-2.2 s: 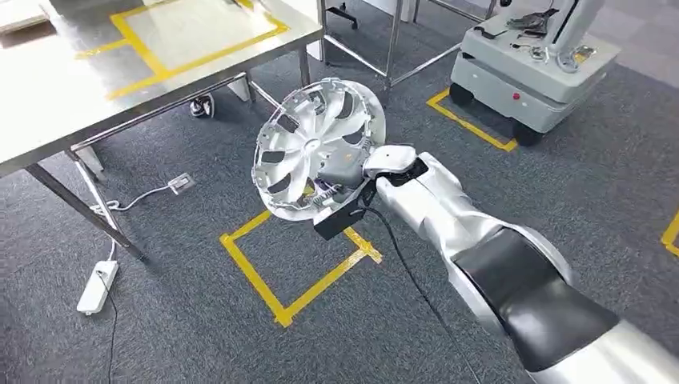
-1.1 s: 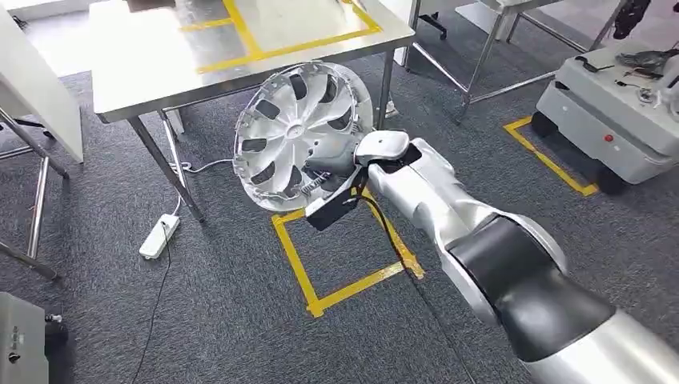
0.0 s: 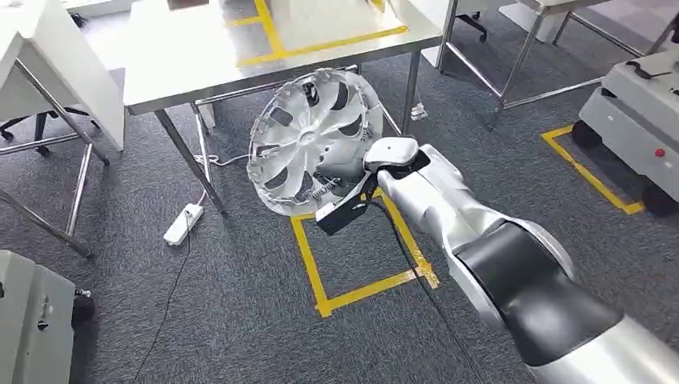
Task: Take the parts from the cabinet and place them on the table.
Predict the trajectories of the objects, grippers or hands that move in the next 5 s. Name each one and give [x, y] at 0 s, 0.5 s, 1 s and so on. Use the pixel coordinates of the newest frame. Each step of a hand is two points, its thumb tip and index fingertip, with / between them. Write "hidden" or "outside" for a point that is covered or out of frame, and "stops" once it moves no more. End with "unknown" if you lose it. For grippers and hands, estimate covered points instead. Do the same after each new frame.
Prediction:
silver wheel hubcap: [315, 142] [313, 141] [320, 130] [327, 119] [325, 109] [309, 101] [294, 93] [292, 87] [300, 81] [325, 84] [389, 78]
right robot hand: [309, 197]/[314, 172] [307, 196]/[312, 172] [309, 185]/[316, 161] [311, 174]/[320, 151] [307, 165]/[318, 142] [295, 160]/[306, 135] [284, 154]/[293, 129] [281, 147]/[291, 121] [284, 139]/[296, 112] [302, 133]/[318, 109] [341, 112]/[361, 94]

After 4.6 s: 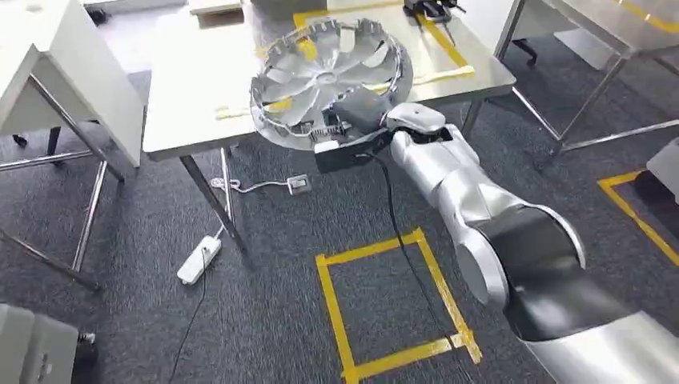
silver wheel hubcap: [331, 85] [403, 76] [452, 99] [501, 121] [483, 108] [468, 103] [452, 101] [432, 99] [406, 102] [381, 119] [375, 142]
right robot hand: [307, 133]/[324, 109] [349, 107]/[370, 90] [379, 115]/[396, 97] [410, 123]/[421, 103] [396, 119]/[409, 98] [385, 119]/[399, 100] [376, 121]/[389, 102] [363, 127]/[375, 105] [344, 137]/[355, 115] [330, 144]/[341, 117] [330, 146]/[338, 113]

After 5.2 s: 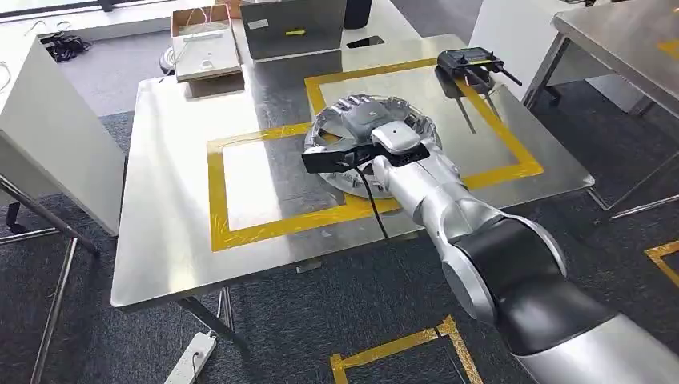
silver wheel hubcap: [372, 146] [369, 146] [365, 142] [361, 131] [361, 113] [361, 94] [358, 77] [354, 65] [354, 54] [346, 43] [351, 34]
right robot hand: [329, 147]/[337, 112] [325, 144]/[340, 106] [325, 136]/[345, 97] [331, 119]/[354, 81] [348, 127]/[369, 93] [368, 141]/[386, 113] [395, 187]/[412, 167] [417, 244]/[437, 229] outside outside outside

